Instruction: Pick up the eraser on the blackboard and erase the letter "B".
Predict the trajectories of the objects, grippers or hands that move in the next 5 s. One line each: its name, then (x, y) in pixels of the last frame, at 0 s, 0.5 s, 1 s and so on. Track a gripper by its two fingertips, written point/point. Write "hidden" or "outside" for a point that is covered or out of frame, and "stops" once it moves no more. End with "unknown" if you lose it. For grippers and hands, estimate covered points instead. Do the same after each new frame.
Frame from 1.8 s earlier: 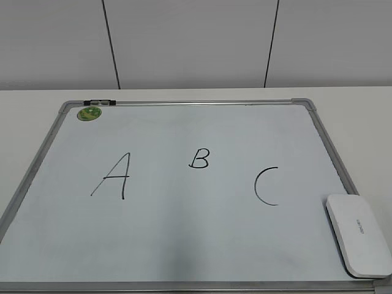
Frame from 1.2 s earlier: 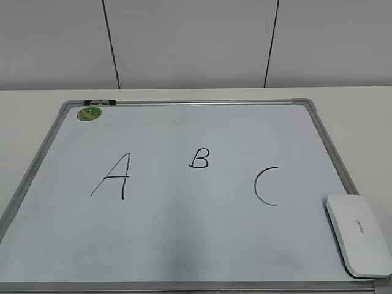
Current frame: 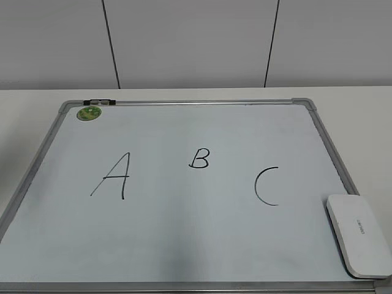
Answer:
robot's left gripper: outside/(10, 107) (3, 120)/(38, 118) (23, 126)/(52, 126) (30, 146)/(57, 146) (34, 154)/(58, 155) (36, 159)/(58, 159) (39, 160)/(60, 159) (53, 160)/(55, 160) stops
robot's right gripper: outside outside outside outside outside outside outside outside outside outside (363, 230)/outside

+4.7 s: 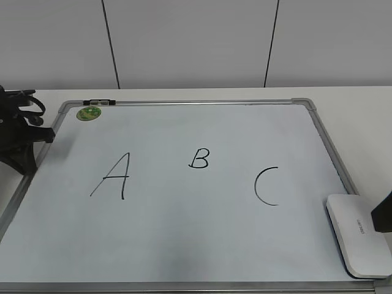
white board eraser: (359, 235) (359, 235) (359, 235) (359, 235) (359, 235) (359, 235) (358, 235) (352, 222) (312, 165) (260, 145) (245, 145)
robot's right gripper: (381, 226)/outside (362, 227)/outside (348, 232)/(389, 232) (338, 228)/(385, 230) (338, 233)/(384, 234) (335, 236)/(379, 236) (337, 235)/(372, 235) (338, 232)/(374, 232) (286, 163)/(318, 158) (242, 148)/(269, 144) (220, 149)/(245, 146)

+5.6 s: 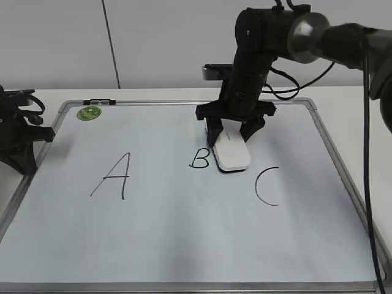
white board eraser: (227, 146) (222, 147) (207, 151) (186, 158) (180, 160) (209, 148) (249, 145) (294, 146) (322, 147) (321, 151) (322, 152)
robot's right gripper: (212, 144)/(236, 142) (209, 149)/(233, 147) (192, 153)/(216, 153) (165, 164)/(191, 164) (158, 162)/(184, 164) (200, 144)/(224, 147) (231, 108)/(257, 105) (295, 122)/(322, 122) (306, 146)/(332, 146) (304, 149)/(331, 149) (305, 151)/(331, 151)

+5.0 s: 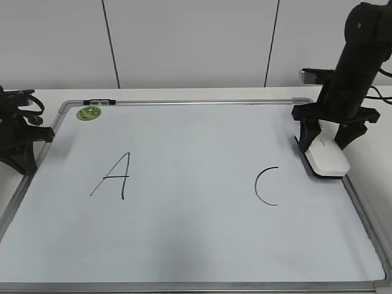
robot's left gripper: (56, 160)/(57, 160) (56, 160)/(57, 160) (56, 160)/(58, 160) (38, 127)/(60, 126) (14, 98)/(49, 98) outside/(1, 51) outside outside outside stops
robot's right gripper: (305, 150)/(331, 150) (303, 153)/(329, 153) (299, 156)/(332, 156) (300, 120)/(334, 120) (315, 86)/(347, 87) (353, 58)/(391, 59) outside outside outside outside outside

